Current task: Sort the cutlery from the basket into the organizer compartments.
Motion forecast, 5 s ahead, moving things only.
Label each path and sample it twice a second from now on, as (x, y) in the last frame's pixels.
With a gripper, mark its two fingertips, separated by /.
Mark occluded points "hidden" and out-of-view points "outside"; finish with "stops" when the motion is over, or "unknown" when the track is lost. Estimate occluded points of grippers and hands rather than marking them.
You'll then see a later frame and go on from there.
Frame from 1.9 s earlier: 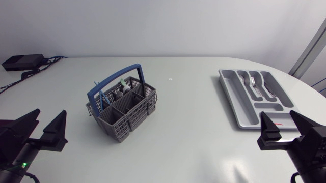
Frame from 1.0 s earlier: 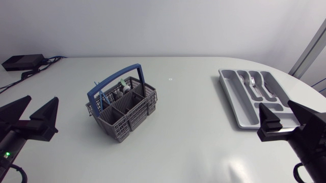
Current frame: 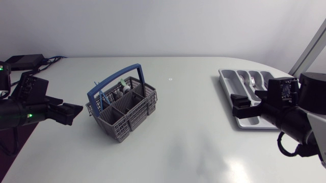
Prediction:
gray cutlery basket with blue handle: (124, 105) (124, 105) (124, 105) (124, 105) (131, 108) (140, 111) (145, 113) (148, 113) (148, 113) (150, 111) (153, 111)
green plastic spoon: (125, 85) (125, 85) (125, 85) (125, 85) (124, 89) (124, 93) (124, 96) (125, 97) (125, 97) (127, 101) (131, 110)
white plastic spoon: (127, 90) (127, 90) (127, 90) (127, 90) (129, 92) (133, 95) (135, 97) (137, 98) (137, 98) (139, 101) (143, 106)
robot's left gripper: (65, 105)/(85, 112) (73, 104)/(79, 105) (81, 108)/(82, 108) (87, 124)/(87, 124) (91, 106)/(91, 106) (108, 120)/(108, 120) (111, 123)/(111, 123) (108, 88)/(108, 88) (127, 86)/(127, 86) (126, 97)/(126, 97) (122, 117)/(122, 117)
robot's right gripper: (229, 96)/(255, 93) (202, 97)/(218, 94) (177, 87)/(178, 87) (157, 87)/(157, 87) (156, 96)/(156, 96) (155, 92)/(155, 92) (169, 85)/(169, 85) (178, 108)/(178, 108) (170, 136)/(170, 136) (172, 126)/(172, 126) (187, 105)/(187, 105)

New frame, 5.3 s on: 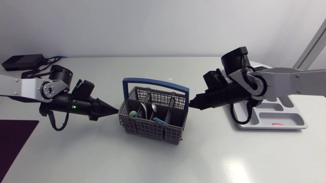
green plastic spoon: (133, 115) (135, 115) (135, 115) (135, 115) (135, 115) (135, 115) (135, 115) (135, 115) (135, 115) hidden (135, 107)
robot's left gripper: (119, 115)/(119, 115) (124, 117)/(124, 117) (123, 118)/(123, 118) (122, 118)/(122, 118) (111, 110)/(112, 111) (120, 112)/(122, 117) (131, 111)/(133, 118) (134, 115)/(136, 123) (135, 114)/(137, 120) (137, 115)/(137, 116) (135, 113)/(136, 113)
robot's right gripper: (189, 106)/(189, 106) (185, 102)/(185, 102) (185, 102)/(185, 102) (186, 107)/(186, 107) (192, 108)/(193, 107) (189, 118)/(201, 112) (185, 123)/(201, 113) (186, 126)/(202, 116) (185, 127)/(201, 116) (184, 128)/(200, 117) (184, 129)/(201, 118)

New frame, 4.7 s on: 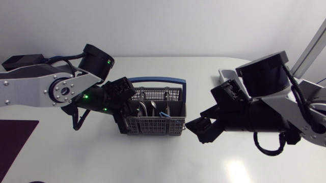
green plastic spoon: (138, 112) (134, 104) (135, 98) (163, 107) (182, 114) (187, 117) (191, 121) (208, 120) (248, 113) (273, 108) (283, 110)
robot's left gripper: (137, 115)/(137, 116) (134, 108)/(134, 108) (132, 95)/(132, 95) (164, 114)/(164, 114) (184, 110)/(184, 110) (185, 110)/(185, 110) (185, 111)/(186, 112) (160, 76)/(168, 81) (134, 83)/(142, 101) (133, 90)/(139, 112) (135, 92)/(140, 114)
robot's right gripper: (185, 127)/(201, 116) (184, 132)/(200, 120) (183, 128)/(200, 108) (185, 144)/(196, 114) (183, 133)/(191, 111) (180, 125)/(185, 113) (181, 123)/(182, 122) (199, 129)/(199, 129) (241, 115)/(241, 115) (268, 110)/(268, 110) (280, 113)/(280, 113)

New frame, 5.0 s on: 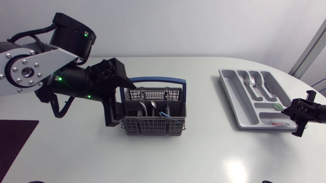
green plastic spoon: (283, 110) (278, 122) (279, 123) (279, 123) hidden hidden hidden hidden hidden hidden hidden
robot's left gripper: (135, 92)/(140, 114) (137, 96)/(140, 119) (137, 101)/(138, 124) (136, 97)/(136, 115) (139, 101)/(138, 114) (140, 103)/(139, 113) (142, 106)/(142, 112) (142, 106)/(141, 111) (141, 103)/(141, 109) (140, 107)/(139, 112) (141, 105)/(140, 110)
robot's right gripper: (280, 113)/(280, 113) (282, 119)/(283, 115) (279, 121)/(284, 105) (266, 122)/(274, 102) (233, 131)/(241, 107) (212, 143)/(220, 116) (202, 143)/(210, 116) (198, 142)/(205, 115) stops

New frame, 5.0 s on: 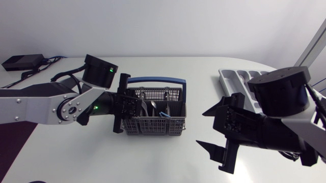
white plastic spoon: (145, 108) (144, 109) (144, 109) (144, 110) (144, 110) (144, 111) (144, 111) (141, 102) (153, 90) (182, 106) (185, 109)
robot's left gripper: (141, 105)/(140, 110) (139, 100)/(138, 106) (140, 105)/(139, 109) (141, 108)/(140, 112) (142, 109)/(141, 113) (142, 114)/(141, 117) (141, 108)/(139, 111) (135, 96)/(133, 100) (139, 87)/(139, 87) (166, 105)/(166, 105) (173, 105)/(173, 105)
robot's right gripper: (196, 143)/(204, 116) (196, 143)/(204, 116) (197, 143)/(204, 116) (197, 143)/(204, 115) (197, 144)/(204, 115) (197, 143)/(204, 115) (199, 144)/(207, 115) (200, 147)/(208, 117) (195, 137)/(207, 106) (182, 127)/(196, 101) (180, 112)/(186, 102)

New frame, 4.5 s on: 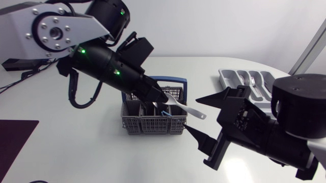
white plastic spoon: (182, 106) (185, 109) (188, 112) (191, 115) (236, 114) (264, 113) (280, 116) (279, 123) stops
robot's left gripper: (166, 105)/(166, 105) (173, 105)/(173, 105) (170, 107)/(171, 107) (162, 73)/(176, 78) (145, 65)/(159, 82) (144, 90)/(153, 113) (146, 101)/(151, 126) (148, 103)/(152, 131) (151, 108)/(155, 135) (160, 108)/(163, 126) (161, 110)/(163, 123)
robot's right gripper: (182, 127)/(196, 101) (180, 112)/(186, 102) (180, 111)/(182, 108) (190, 117)/(190, 117) (233, 117)/(233, 117) (260, 117)/(260, 117) (277, 118)/(277, 118) (279, 120)/(279, 119) (276, 123)/(276, 116) (265, 128)/(267, 113) (241, 134)/(243, 116)

